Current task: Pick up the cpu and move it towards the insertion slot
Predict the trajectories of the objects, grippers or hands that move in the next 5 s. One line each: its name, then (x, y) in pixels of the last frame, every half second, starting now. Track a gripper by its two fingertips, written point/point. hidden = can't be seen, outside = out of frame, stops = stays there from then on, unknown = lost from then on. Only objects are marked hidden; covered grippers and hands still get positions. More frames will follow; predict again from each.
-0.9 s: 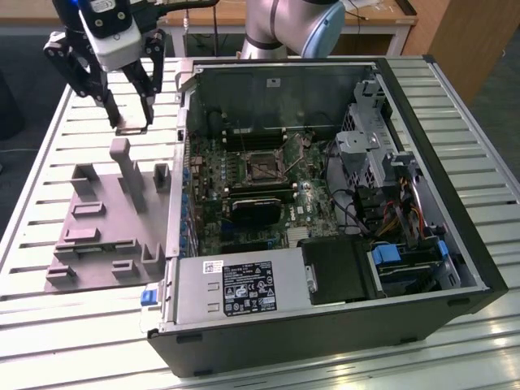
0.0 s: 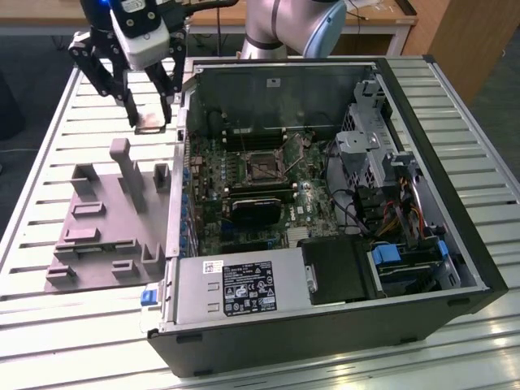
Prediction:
square silver CPU: (149, 119) (164, 118) (178, 117) (192, 115) (206, 114) (220, 114) (235, 113) (249, 113) (263, 112) (277, 111) (283, 110)
gripper: (150, 139)/(117, 139) (165, 139)/(131, 139) (180, 139)/(147, 139) (195, 139)/(162, 139) (210, 140)/(177, 140) (225, 140)/(193, 140) (244, 140)/(212, 140) (261, 141)/(229, 140) (277, 141)/(245, 141) (293, 141)/(262, 141) (305, 141)/(273, 141)

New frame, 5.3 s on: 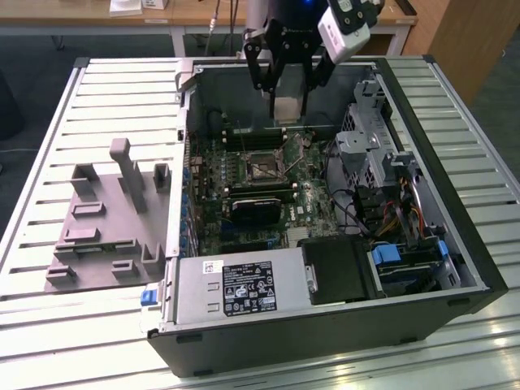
square silver CPU: (287, 109) (287, 106) (288, 103) (286, 100) (285, 96) (282, 93) (280, 90) (277, 86) (275, 84) stops
gripper: (305, 140)/(274, 140) (306, 138)/(275, 138) (306, 135)/(275, 135) (305, 132)/(275, 132) (304, 129)/(274, 129) (303, 125)/(273, 125) (300, 122)/(271, 122) (297, 120)/(268, 120) (292, 118)/(264, 118) stops

